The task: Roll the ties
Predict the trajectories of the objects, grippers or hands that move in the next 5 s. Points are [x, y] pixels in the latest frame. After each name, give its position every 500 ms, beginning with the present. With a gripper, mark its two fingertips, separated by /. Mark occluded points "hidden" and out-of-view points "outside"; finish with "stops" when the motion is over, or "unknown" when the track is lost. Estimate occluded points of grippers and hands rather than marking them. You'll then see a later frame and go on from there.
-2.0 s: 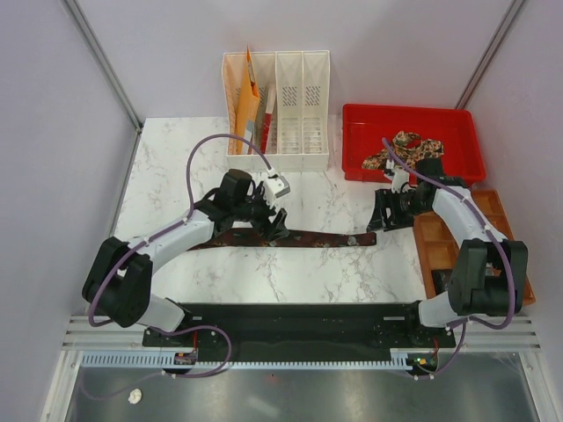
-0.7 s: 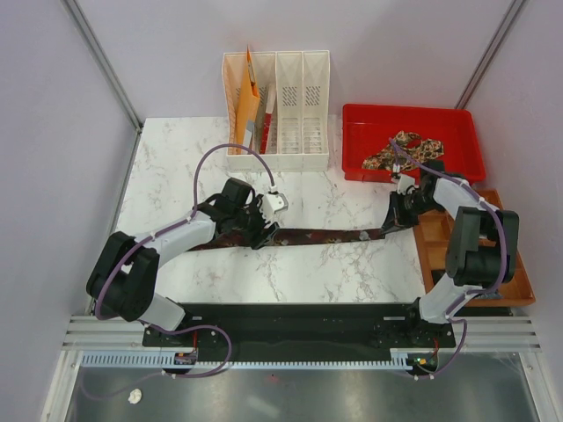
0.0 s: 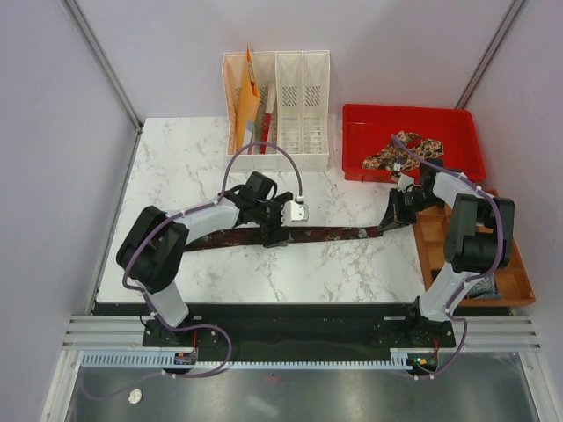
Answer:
dark brown patterned tie: [253, 236] [253, 236] [253, 236] [253, 235] [253, 235] [253, 236] [253, 241] [253, 241] [250, 241] [239, 241] [236, 241]
robot's left gripper: [286, 218]/[287, 244] [288, 231]/[287, 242] [286, 237]/[285, 244] [297, 218]/[296, 240] [309, 223]/[307, 248] [312, 222]/[310, 241] [310, 238]/[308, 247] [308, 234]/[306, 253] stops
robot's right gripper: [379, 229]/[379, 229] [380, 229]/[380, 229] [380, 229]/[380, 229] [377, 228]/[380, 230] [378, 232]/[385, 234] [379, 230]/[383, 231] [381, 229]/[383, 229] [381, 229]/[381, 229] [369, 228]/[369, 228] [344, 235]/[344, 235] [325, 242]/[325, 242]

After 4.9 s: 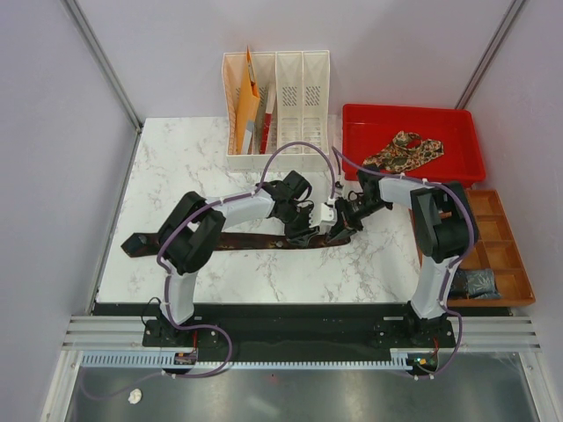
robot's left gripper: [307, 237]/[307, 246] [307, 230]/[307, 249] [318, 229]/[317, 246] [319, 232]/[319, 244] [320, 231]/[319, 245] [321, 224]/[320, 239] [322, 231]/[322, 240] stops
robot's right gripper: [328, 240]/[328, 240] [323, 242]/[323, 242] [321, 240]/[321, 240] [321, 239]/[321, 239] [320, 237]/[320, 237] [320, 237]/[320, 237] [320, 236]/[320, 236] [327, 227]/[329, 228] [345, 216]/[351, 220] [343, 225]/[350, 229] [341, 225]/[345, 228]

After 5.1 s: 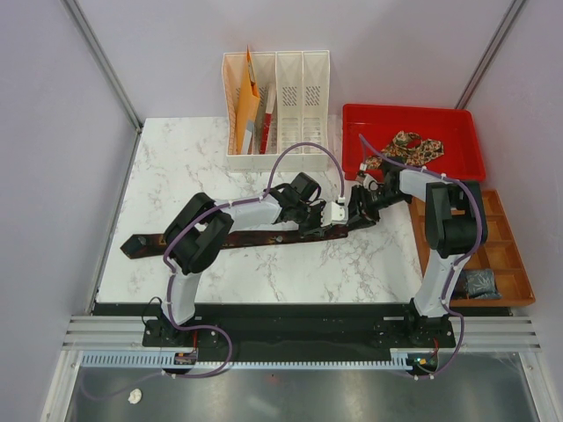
robot's right gripper: [340, 225]/[346, 229] [343, 229]/[343, 229] [331, 229]/[331, 229] [328, 233]/[328, 233] [325, 234]/[325, 234] [323, 234]/[323, 234] [329, 222]/[333, 225] [360, 203]/[369, 199] [366, 230]/[374, 202] [352, 262]/[346, 236] [349, 257]/[343, 234]

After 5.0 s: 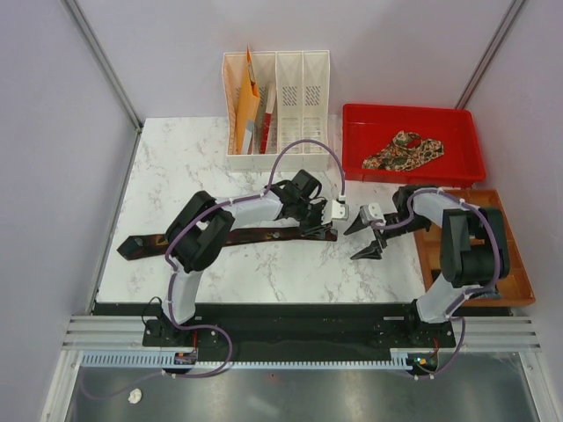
robot's left gripper: [325, 232]/[324, 238] [322, 234]/[322, 240] [321, 237]/[320, 243] [320, 237]/[320, 243] [320, 237]/[320, 243] [321, 237]/[320, 243] [321, 237]/[320, 242] [318, 234]/[319, 241] [302, 229]/[311, 236] [307, 228]/[314, 228] [310, 234]/[314, 234]
robot's right gripper: [349, 257]/[343, 234] [348, 258]/[348, 231] [338, 245]/[341, 223] [341, 232]/[351, 225] [331, 234]/[342, 237] [327, 234]/[336, 238] [327, 238]/[331, 241] [331, 239]/[331, 239] [338, 236]/[338, 236] stops

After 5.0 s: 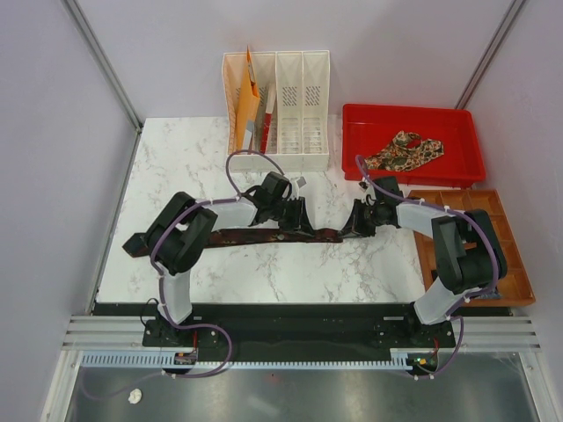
robot's left gripper: [310, 234]/[314, 234] [310, 234]/[311, 234] [310, 234]/[312, 234] [299, 232]/[309, 231] [302, 230]/[314, 230] [307, 237]/[307, 237] stops
robot's right gripper: [340, 236]/[340, 236] [327, 227]/[327, 227] [319, 232]/[319, 232] [322, 233]/[322, 233] [323, 233]/[323, 233] [319, 230]/[326, 232] [337, 216]/[348, 219] [343, 241]/[340, 222] [336, 247]/[330, 230] [332, 236]/[327, 218] [332, 240]/[329, 232]

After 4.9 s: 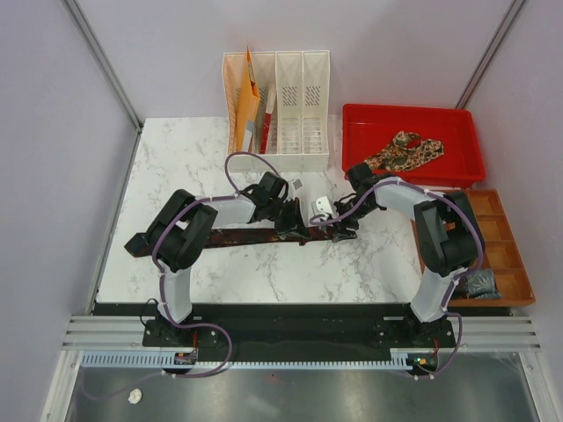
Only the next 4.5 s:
robot's right gripper: [332, 241]/[326, 225] [329, 233]/[329, 233] [317, 233]/[316, 228] [324, 244]/[319, 221] [326, 239]/[324, 230] [311, 234]/[309, 223] [315, 235]/[312, 216] [330, 242]/[325, 225] [328, 234]/[327, 231] [316, 233]/[315, 228]

